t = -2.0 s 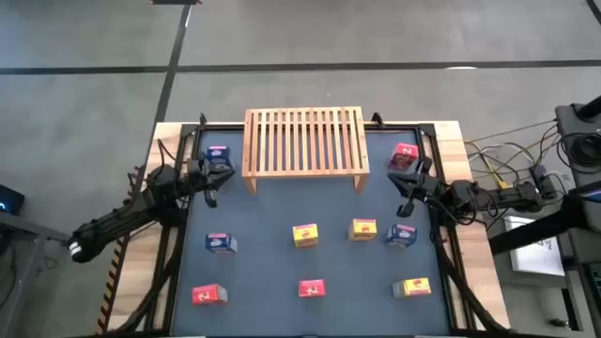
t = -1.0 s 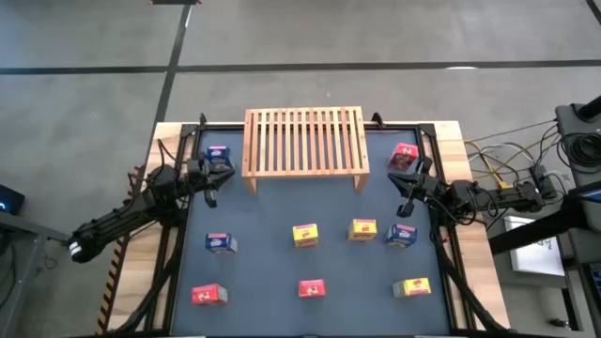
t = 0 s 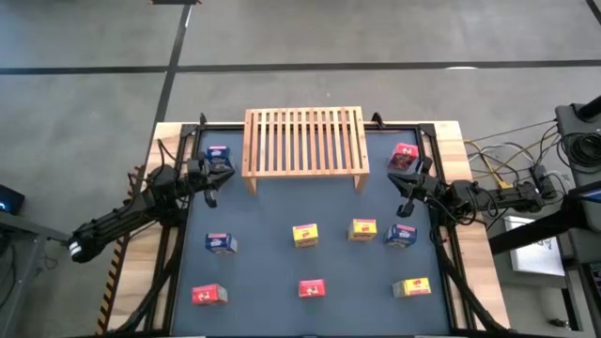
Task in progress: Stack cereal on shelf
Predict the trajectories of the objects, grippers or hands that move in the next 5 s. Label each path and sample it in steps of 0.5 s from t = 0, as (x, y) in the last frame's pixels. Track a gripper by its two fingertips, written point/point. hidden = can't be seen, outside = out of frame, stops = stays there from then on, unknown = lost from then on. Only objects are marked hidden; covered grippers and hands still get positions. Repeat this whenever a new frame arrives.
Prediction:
robot's left gripper: (235, 172)/(235, 172) (235, 172)/(235, 172) (235, 172)/(235, 172) (235, 172)/(235, 172) (234, 171)/(234, 171) (230, 166)/(230, 166) (198, 140)/(199, 141) (199, 138)/(212, 148) (204, 135)/(216, 147) (209, 128)/(218, 143) (209, 135)/(213, 150)

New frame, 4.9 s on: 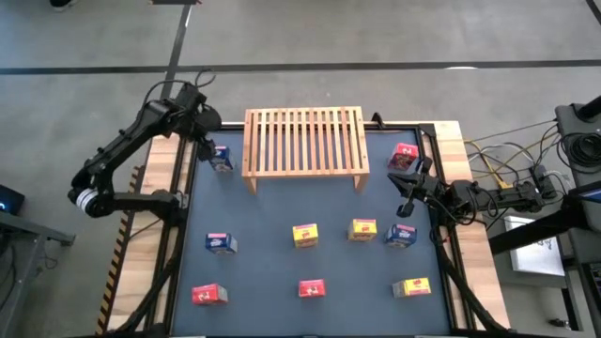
blue cereal box: (220, 159) (220, 159) (220, 159) (220, 159) (220, 159) (218, 154) (217, 141) (216, 121) (222, 117) (226, 116) (234, 112)
robot's left gripper: (208, 133)/(214, 148) (211, 138)/(214, 154) (215, 139)/(217, 155) (214, 144)/(216, 159) (216, 146)/(218, 160) (217, 144)/(218, 153) (215, 129)/(217, 138) (211, 110)/(213, 120) (219, 108)/(221, 118) (221, 107)/(223, 116) (228, 105)/(230, 115)

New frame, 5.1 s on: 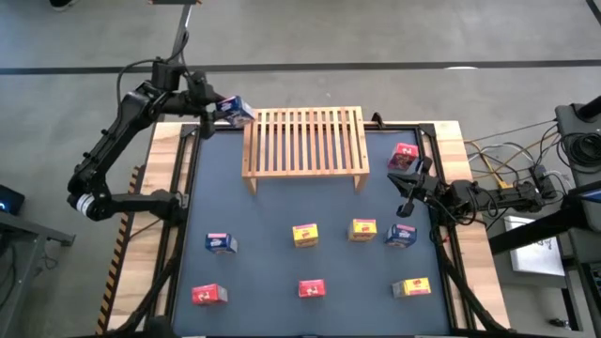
blue cereal box: (236, 112) (245, 108) (249, 102) (257, 103) (259, 106) stops
robot's left gripper: (230, 103)/(232, 113) (239, 99)/(241, 110) (245, 93)/(246, 102) (257, 93)/(256, 102) (258, 96)/(257, 105) (258, 97)/(258, 107) (254, 93)/(254, 106) (239, 84)/(240, 99) (231, 93)/(234, 109) (231, 109)/(234, 125) (228, 120)/(232, 136)

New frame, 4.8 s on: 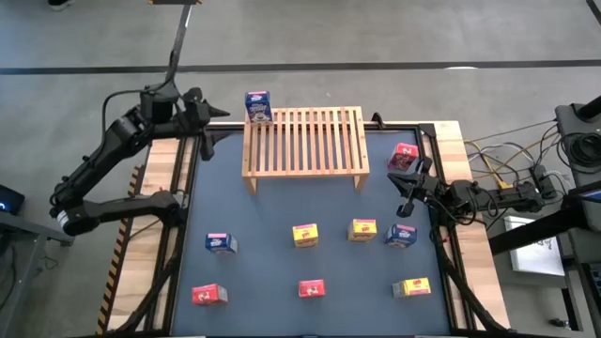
robot's left gripper: (229, 116)/(233, 132) (230, 128)/(233, 145) (238, 145)/(240, 162) (243, 164)/(244, 181) (248, 162)/(250, 179) (249, 159)/(251, 177) (250, 160)/(252, 177) (246, 159)/(247, 177) (234, 158)/(236, 175) (228, 158)/(229, 174) (229, 159)/(231, 176)

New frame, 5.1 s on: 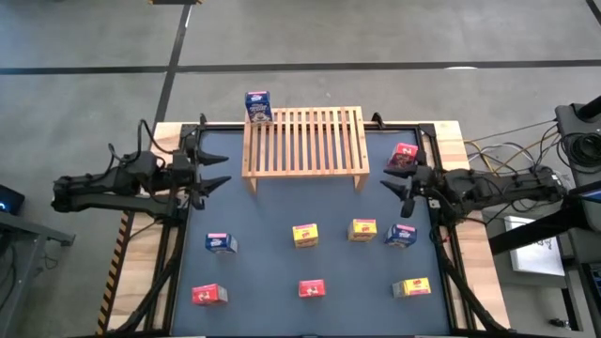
robot's right gripper: (373, 185)/(376, 176) (368, 196)/(370, 188) (367, 206)/(368, 198) (363, 210)/(364, 199) (360, 211)/(361, 199) (358, 212)/(359, 200) (362, 219)/(363, 207) (364, 224)/(365, 212) (365, 226)/(365, 214) (366, 228)/(366, 216) (369, 230)/(368, 218)

